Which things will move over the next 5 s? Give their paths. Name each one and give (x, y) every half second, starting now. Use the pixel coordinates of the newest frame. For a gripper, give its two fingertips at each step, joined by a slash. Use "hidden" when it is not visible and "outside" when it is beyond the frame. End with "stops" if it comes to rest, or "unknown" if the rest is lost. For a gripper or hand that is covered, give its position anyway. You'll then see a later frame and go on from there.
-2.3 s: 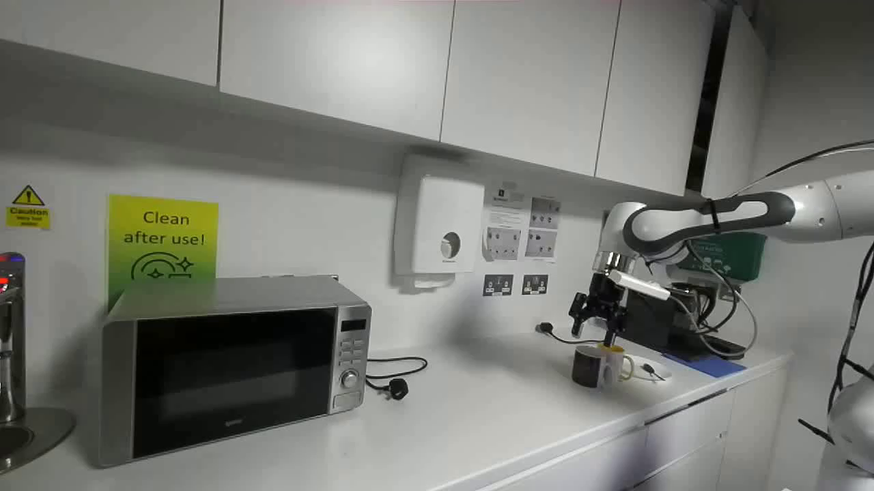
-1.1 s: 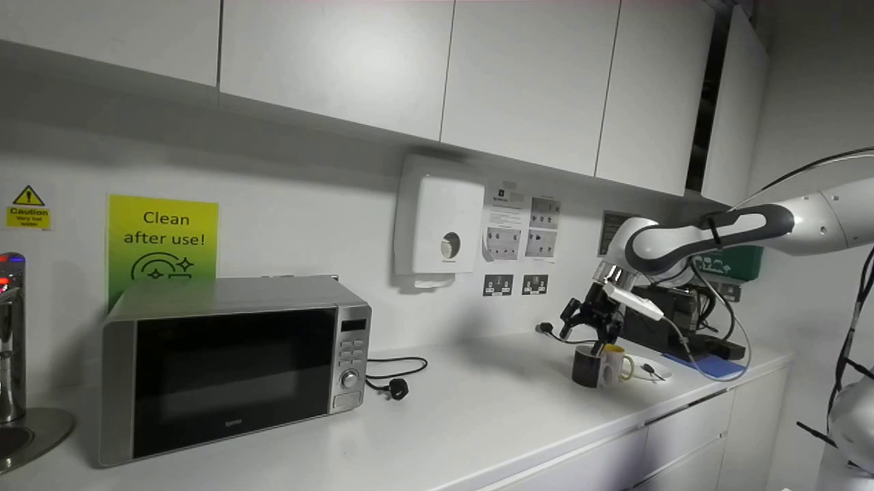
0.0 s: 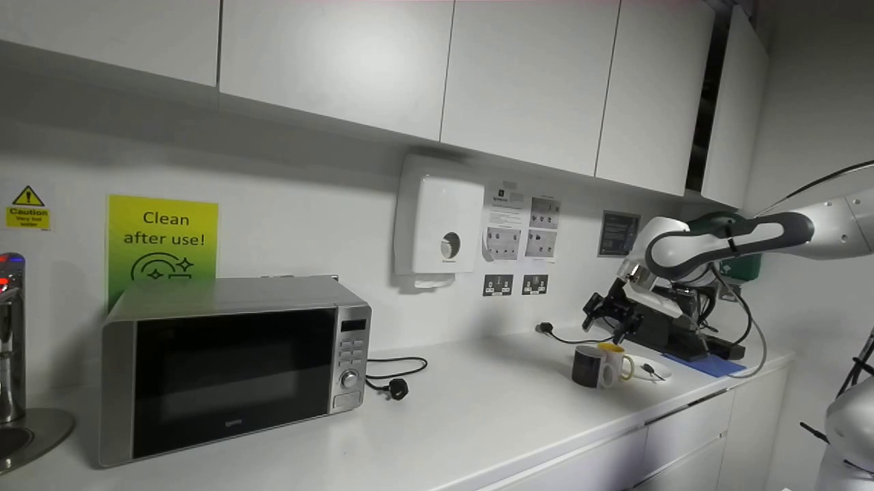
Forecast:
gripper: (613, 343)/(585, 331) (636, 337)/(607, 331) (650, 334)/(622, 330) (650, 332)/(623, 328) (649, 333)/(623, 330) (650, 332)/(629, 334) (647, 335)/(629, 339) (647, 345)/(629, 349) (643, 349)/(627, 354) stops

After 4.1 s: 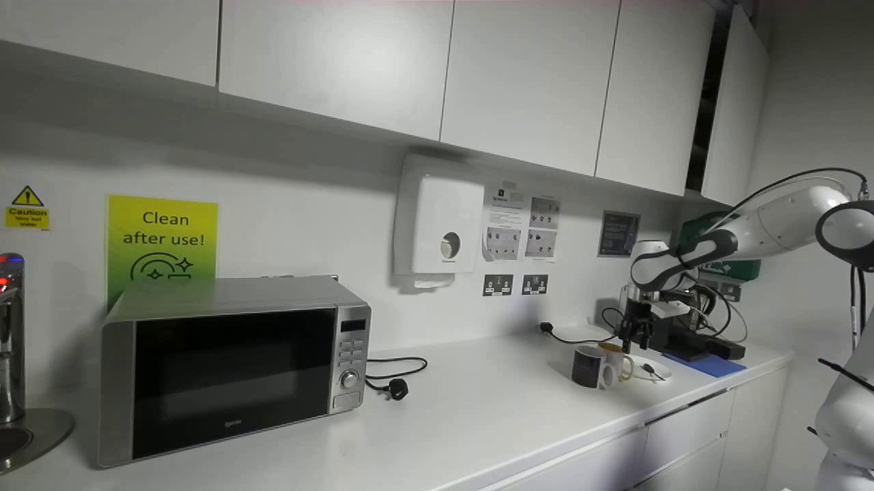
white mug with yellow handle and interior: (613, 363) (613, 363) (613, 363) (613, 363) (613, 363) (613, 362) (612, 359) (613, 343) (618, 329) (626, 322) (621, 322)
gripper: (642, 349)/(626, 354) (642, 349)/(626, 354) (640, 353)/(624, 358) (637, 353)/(621, 358) (634, 357)/(621, 361) (630, 362)/(626, 363) (628, 359)/(625, 360) (628, 345)/(625, 346) (635, 331)/(632, 332) (644, 320)/(641, 323) (639, 320)/(636, 323)

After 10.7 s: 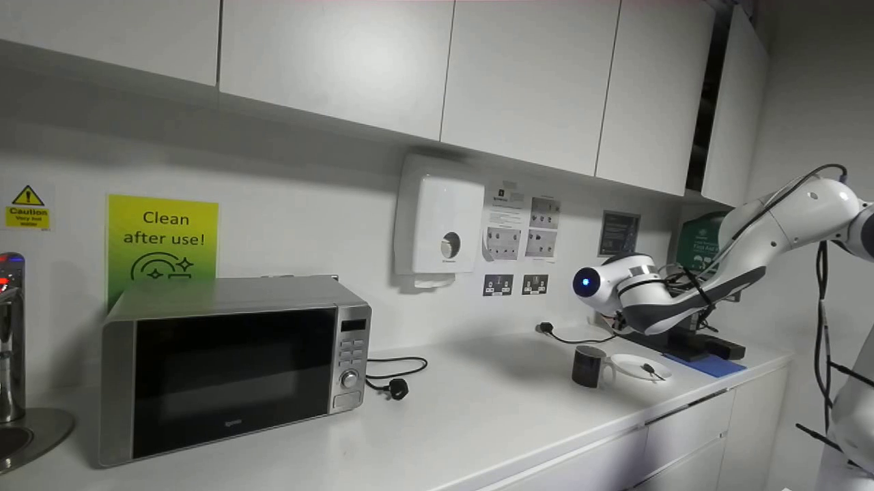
white mug with yellow handle and interior: (623, 318) (623, 316) (623, 315) (623, 318) (620, 326) (617, 335) (610, 344) (609, 353) (606, 358) stops
gripper: (633, 311)/(631, 317) (632, 312)/(631, 317) (638, 310)/(635, 315) (637, 311)/(633, 315) (641, 321)/(638, 323) (635, 331)/(632, 332) (625, 340)/(622, 341) (626, 348)/(623, 349) (624, 354)/(621, 356) (623, 354)/(619, 358) (631, 352)/(620, 360)

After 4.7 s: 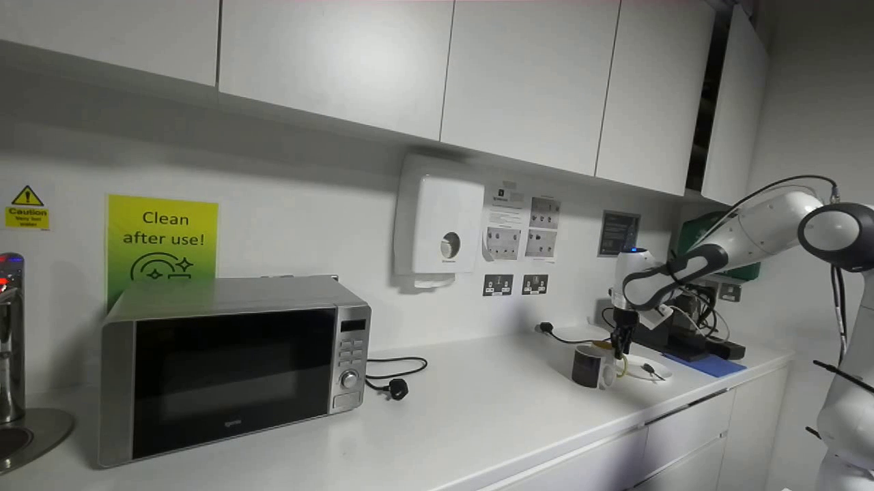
white mug with yellow handle and interior: (605, 360) (605, 360) (605, 360) (605, 360) (605, 360) (605, 360) (603, 359) (600, 359) (604, 356) (609, 345) (614, 333)
gripper: (624, 353)/(618, 358) (636, 352)/(623, 360) (641, 350)/(627, 356) (635, 352)/(621, 357) (629, 356)/(618, 361) (622, 354)/(611, 360) (619, 355)/(611, 359) (616, 358)/(613, 359) (619, 356)/(617, 358) (629, 349)/(627, 351) (631, 333)/(629, 336)

